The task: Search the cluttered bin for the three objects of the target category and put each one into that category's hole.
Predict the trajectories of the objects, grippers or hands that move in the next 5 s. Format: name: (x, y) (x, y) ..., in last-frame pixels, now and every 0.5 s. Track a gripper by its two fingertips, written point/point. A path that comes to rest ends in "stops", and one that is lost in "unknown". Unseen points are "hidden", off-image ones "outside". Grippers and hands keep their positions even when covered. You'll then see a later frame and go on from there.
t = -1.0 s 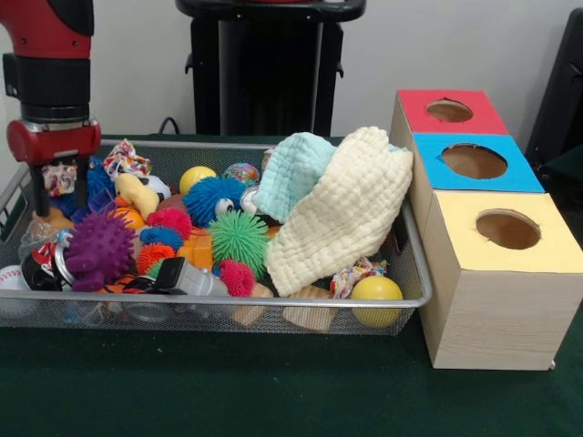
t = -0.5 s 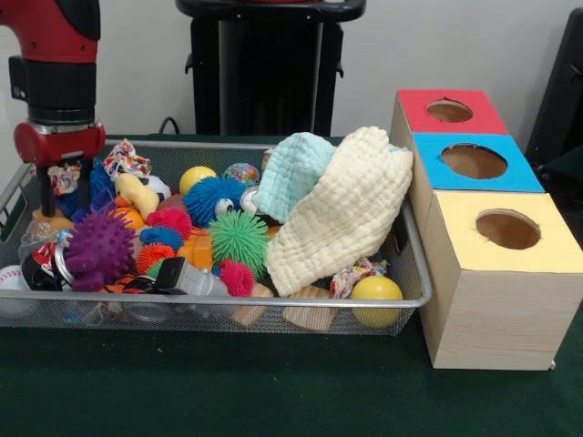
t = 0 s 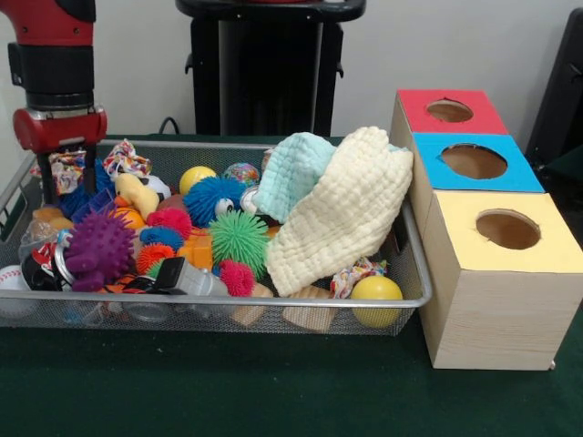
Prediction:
robot gripper: (51, 204)/(90, 194) (43, 186)/(86, 175) (37, 163)/(83, 155) (54, 157)/(102, 150) (75, 160)/(121, 151) (78, 161)/(124, 152) (80, 152)/(127, 143) (124, 126)/(170, 119) (246, 111)/(282, 107) (322, 100)/(363, 96) (320, 99)/(366, 94)

